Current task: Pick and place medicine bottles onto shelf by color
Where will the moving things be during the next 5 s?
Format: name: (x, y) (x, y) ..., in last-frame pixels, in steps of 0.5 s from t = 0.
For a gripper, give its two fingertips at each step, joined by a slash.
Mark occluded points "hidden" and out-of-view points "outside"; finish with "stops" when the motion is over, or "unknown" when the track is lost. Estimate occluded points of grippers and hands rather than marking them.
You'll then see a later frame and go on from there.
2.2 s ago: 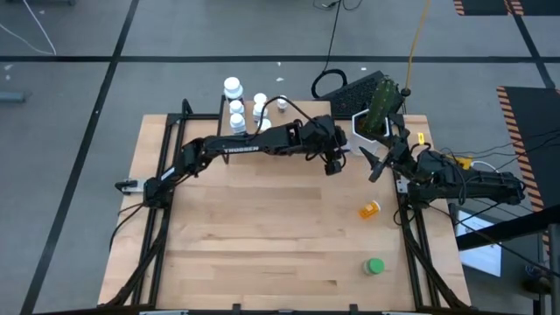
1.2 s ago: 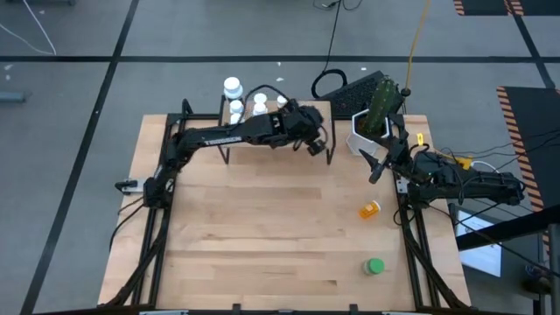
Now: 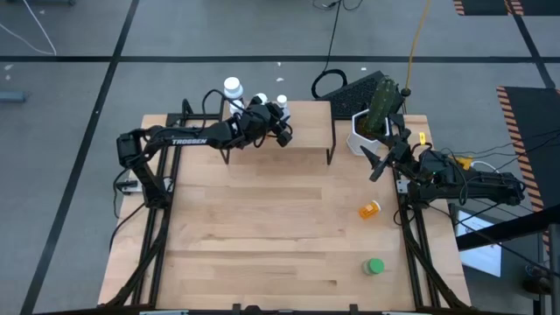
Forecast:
robot's left gripper: (284, 108)/(289, 115) (282, 110)/(287, 116) (278, 104)/(287, 116) (300, 115)/(307, 132) (320, 171)/(321, 188) (315, 201)/(312, 218) (332, 229)/(325, 247) (366, 243)/(357, 259) (366, 247)/(357, 262) (366, 248)/(357, 264) (365, 252)/(355, 267)
robot's right gripper: (362, 145)/(370, 135) (362, 145)/(370, 135) (362, 145)/(370, 135) (354, 153)/(360, 141) (341, 177)/(344, 167) (340, 220)/(341, 211) (367, 251)/(369, 240) (397, 263)/(399, 253) (388, 272)/(388, 264) (366, 257)/(365, 248) (352, 233)/(353, 224)

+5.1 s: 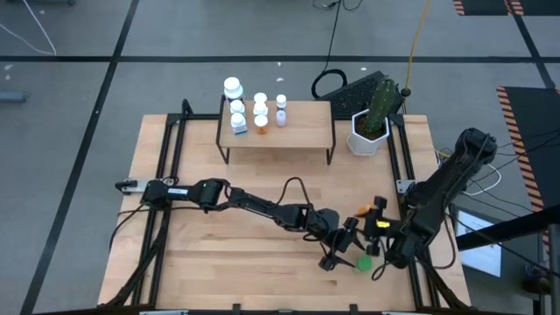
green-capped bottle: (363, 264) (363, 264) (363, 264) (363, 264) (363, 264) (363, 264) (363, 264) (364, 263) (366, 261) (363, 260) (352, 260)
robot's left gripper: (366, 252)/(356, 267) (374, 247)/(366, 264) (366, 263)/(357, 280) (371, 261)/(362, 279) (372, 248)/(363, 270) (370, 253)/(360, 273) (371, 253)/(362, 273) (370, 256)/(364, 271) (371, 255)/(366, 267) (372, 253)/(366, 265) (367, 248)/(359, 260)
robot's right gripper: (352, 225)/(354, 217) (356, 202)/(359, 193) (361, 227)/(360, 218) (356, 210)/(357, 201) (354, 208)/(355, 199) (354, 208)/(355, 199) (353, 207)/(355, 199) (353, 207)/(355, 198) (353, 205)/(355, 196) (357, 190)/(360, 182) (363, 182)/(366, 174)

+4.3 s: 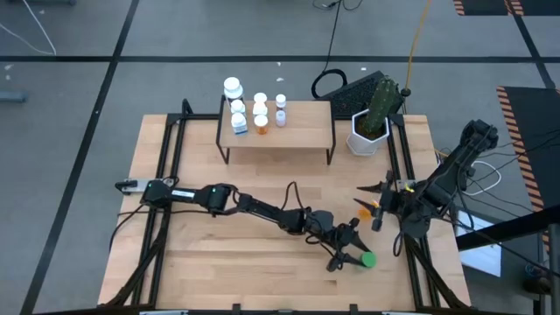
green-capped bottle: (367, 260) (357, 260) (346, 260) (329, 239) (299, 186) (290, 140) (284, 131) stops
robot's left gripper: (372, 255)/(366, 266) (371, 249)/(364, 261) (360, 249)/(352, 260) (337, 252)/(330, 262) (301, 188)/(300, 201) (288, 124)/(292, 135) (282, 120)/(288, 131) (280, 117)/(288, 134) (276, 121)/(284, 143) (282, 163)/(284, 184) (297, 188)/(297, 207)
robot's right gripper: (355, 197)/(357, 189) (360, 186)/(363, 178) (365, 181)/(367, 172) (364, 182)/(366, 174) (364, 180)/(367, 172) (361, 181)/(364, 173) (361, 182)/(364, 174) (358, 188)/(362, 177) (347, 195)/(350, 189) (339, 220)/(342, 212) (358, 209)/(359, 198)

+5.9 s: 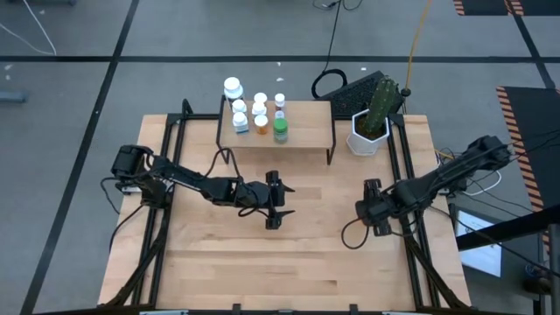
robot's right gripper: (367, 215)/(365, 204) (369, 219)/(366, 205) (365, 218)/(363, 208) (357, 221)/(359, 208) (366, 215)/(380, 213) (358, 226)/(371, 227) (357, 217)/(369, 217) (354, 211)/(365, 211) (347, 196)/(351, 185) (357, 209)/(358, 196) (364, 208)/(365, 194)

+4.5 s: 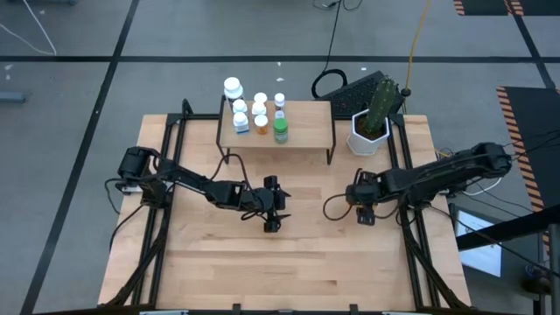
orange pill bottle with white cap: hidden hidden (367, 205) (367, 205) (367, 205) (364, 208) (328, 205) (284, 201) (287, 209) (290, 217) (290, 219)
robot's left gripper: (291, 196)/(292, 214) (291, 196)/(291, 214) (291, 196)/(291, 214) (290, 196)/(290, 214) (289, 196)/(289, 214) (289, 196)/(289, 214) (287, 195)/(288, 213) (274, 199)/(275, 213) (278, 203)/(275, 215) (293, 216)/(288, 225) (294, 214)/(287, 223)
robot's right gripper: (357, 209)/(358, 196) (364, 208)/(365, 194) (367, 207)/(367, 194) (356, 210)/(359, 198) (362, 208)/(364, 195) (360, 208)/(363, 199) (303, 202)/(307, 198) (278, 191)/(281, 190) (278, 199)/(281, 201) (281, 207)/(285, 209) (280, 209)/(284, 211)

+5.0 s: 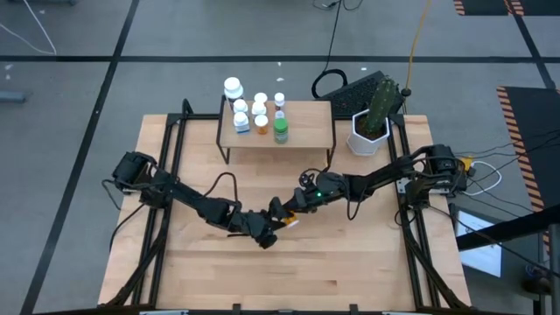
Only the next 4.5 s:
orange pill bottle with white cap: (290, 219) (291, 219) (291, 221) (293, 225) (293, 219) (296, 196) (300, 194) (301, 177) (302, 151) (303, 125)
robot's left gripper: (294, 214)/(287, 223) (294, 214)/(290, 221) (294, 215)/(290, 224) (296, 217)/(293, 226) (296, 217)/(293, 228) (299, 190)/(301, 201) (305, 186)/(306, 198) (305, 188)/(306, 199) (285, 170)/(291, 192) (275, 179)/(283, 200)
robot's right gripper: (280, 209)/(284, 211) (281, 213)/(284, 214) (280, 211)/(281, 207) (283, 214)/(281, 206) (291, 210)/(285, 196) (306, 215)/(301, 198) (304, 199)/(304, 182) (304, 197)/(304, 185) (304, 183)/(306, 172) (309, 120)/(313, 110)

